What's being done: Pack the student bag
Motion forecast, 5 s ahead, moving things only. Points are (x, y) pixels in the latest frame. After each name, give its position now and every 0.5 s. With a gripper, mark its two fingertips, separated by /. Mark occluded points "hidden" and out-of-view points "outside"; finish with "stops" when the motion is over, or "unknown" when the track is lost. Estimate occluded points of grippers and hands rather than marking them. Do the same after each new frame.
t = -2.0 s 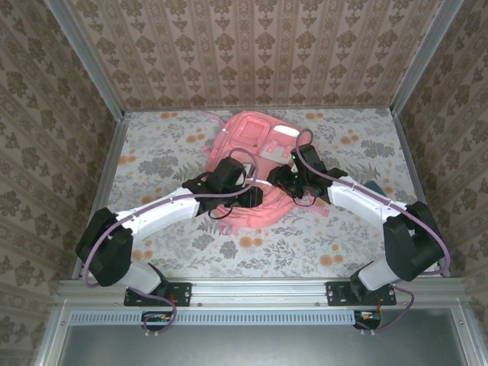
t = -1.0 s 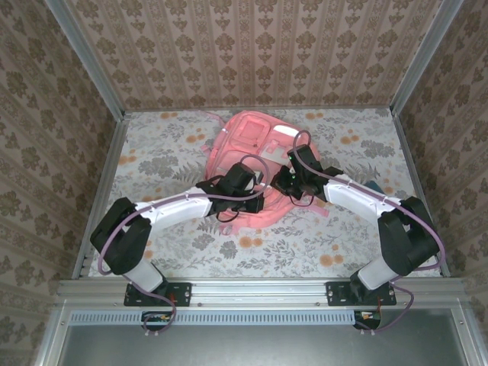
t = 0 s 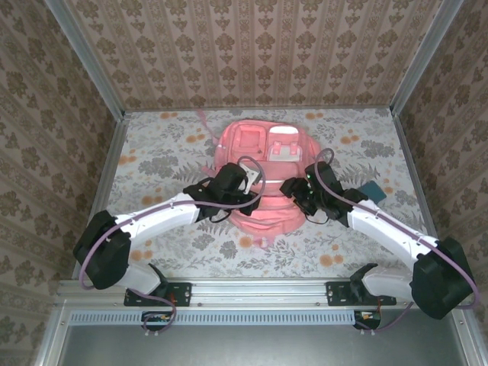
pink backpack: (266, 176) (267, 176) (267, 175) (266, 171) (253, 172) stops
teal wallet: (370, 194) (370, 194) (370, 194) (370, 194) (370, 194) hidden (368, 194) (368, 194) (335, 213) (335, 218) (335, 223)
robot's left gripper: (258, 200)/(258, 200) (258, 201)/(258, 201) (232, 194)/(232, 194) (224, 183)/(224, 183) (204, 198)/(204, 198) (206, 178)/(221, 180) (195, 169)/(221, 171) (191, 170)/(218, 171) (193, 170)/(220, 171) (195, 171)/(221, 172) (197, 172)/(222, 174)
robot's right gripper: (283, 189)/(293, 200) (286, 193)/(289, 196) (290, 190)/(291, 191) (286, 184)/(287, 185) (285, 183)/(286, 184) (295, 167)/(312, 176) (345, 174)/(363, 187) (342, 180)/(362, 193) (311, 206)/(329, 214) (320, 204)/(332, 210) (327, 210)/(339, 218)

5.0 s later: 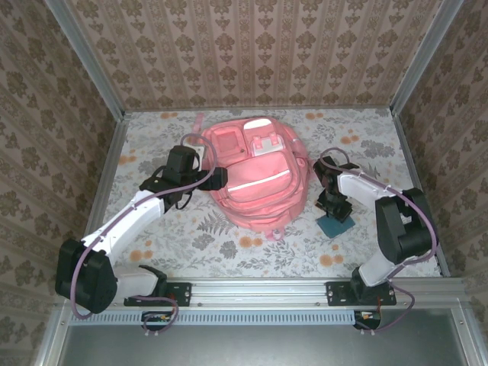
pink backpack: (253, 172) (253, 172) (253, 172) (253, 172) (253, 172) (253, 172) (252, 169) (251, 168) (251, 168) (249, 165) (247, 165)
teal wallet: (335, 223) (336, 223) (331, 213) (324, 196) (324, 193) (325, 191) (324, 191) (308, 187) (283, 180) (273, 173) (262, 175)
robot's left gripper: (197, 172)/(222, 174) (198, 174)/(223, 175) (203, 177)/(228, 177) (246, 171)/(264, 184) (265, 184)/(276, 196) (265, 183)/(273, 194) (268, 187)/(268, 187) (263, 171)/(263, 171) (262, 164)/(262, 164) stops
robot's right gripper: (327, 210)/(339, 218) (330, 213)/(336, 217) (330, 203)/(330, 203) (329, 180)/(329, 180) (331, 180)/(332, 181) (331, 180)/(331, 180) (331, 180)/(331, 180) (319, 173)/(319, 173) (290, 172)/(290, 172) (280, 168)/(280, 168) (269, 166)/(271, 171)

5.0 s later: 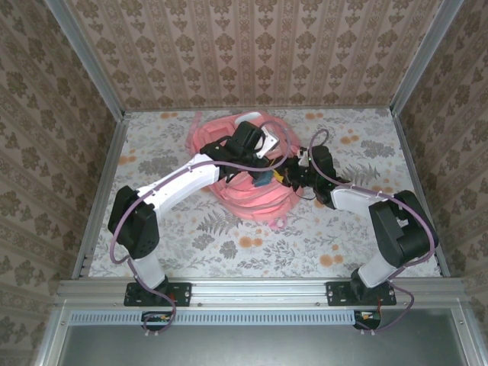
pink backpack: (247, 165) (246, 164) (247, 164) (249, 164) (252, 164) (253, 164) (254, 165) (259, 164) stops
robot's left gripper: (263, 161)/(263, 161) (263, 159)/(263, 159) (263, 157)/(263, 157) (263, 156)/(264, 158) (230, 150)/(247, 153) (220, 168)/(227, 164) (224, 172)/(228, 169) (234, 167)/(234, 167) (238, 164)/(238, 164) stops
robot's right gripper: (269, 166)/(271, 171) (263, 174)/(264, 174) (266, 163)/(267, 165) (272, 164)/(275, 170) (285, 185)/(296, 196) (281, 184)/(294, 194) (277, 185)/(290, 195) (254, 191)/(270, 194) (238, 194)/(249, 195) (244, 187)/(255, 190) (249, 188)/(252, 189)

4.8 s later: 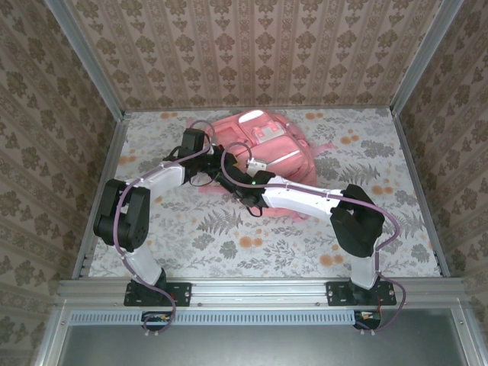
pink backpack: (263, 163) (263, 163) (265, 162) (258, 160) (255, 159) (255, 159) (255, 159) (254, 159) (242, 163) (236, 167) (236, 168)
robot's left gripper: (238, 163)/(238, 163) (239, 164)/(239, 164) (239, 168)/(239, 168) (237, 167)/(237, 167) (228, 164)/(228, 164) (229, 163)/(229, 163) (228, 163)/(228, 163) (227, 163)/(227, 163) (203, 169)/(209, 160) (201, 185)/(205, 176) (204, 181)/(204, 181)
robot's right gripper: (247, 187)/(253, 189) (250, 189)/(251, 189) (263, 190)/(263, 190) (271, 185)/(273, 184) (272, 190)/(282, 187) (248, 191)/(256, 187) (253, 191)/(254, 190) (268, 186)/(268, 186) (234, 191)/(234, 191) (216, 193)/(216, 193) (223, 193)/(224, 193)

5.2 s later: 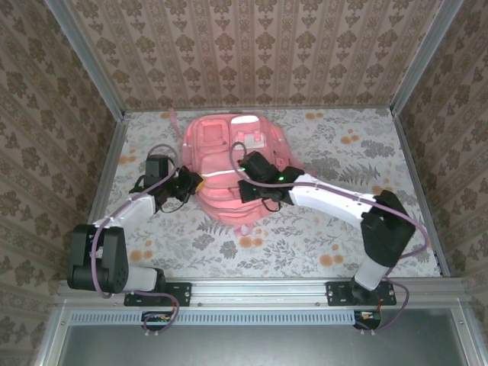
robot's left gripper: (203, 181)/(203, 181) (200, 179)/(200, 179) (201, 179)/(201, 179) (201, 179)/(201, 179) (199, 180)/(199, 180) (193, 174)/(197, 169) (191, 184)/(198, 173) (202, 182)/(204, 178) (207, 181)/(207, 181) (207, 180)/(207, 180) (184, 169)/(198, 155)
robot's right gripper: (245, 188)/(245, 188) (258, 189)/(265, 187) (222, 197)/(234, 193) (233, 195)/(233, 195) (267, 185)/(268, 185) (243, 203)/(243, 203) (233, 201)/(233, 201) (234, 200)/(235, 200) (254, 192)/(255, 191) (263, 182)/(264, 182) (274, 165)/(302, 161)

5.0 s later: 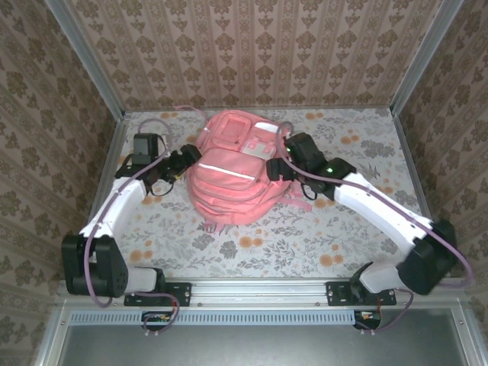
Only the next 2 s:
robot's left gripper: (185, 169)/(199, 156) (126, 180)/(152, 166) (129, 187)/(156, 179) (140, 180)/(167, 177) (140, 175)/(167, 171)
robot's right gripper: (273, 165)/(301, 161) (346, 158)/(377, 166) (342, 174)/(371, 179) (334, 167)/(362, 170) (332, 168)/(359, 171)

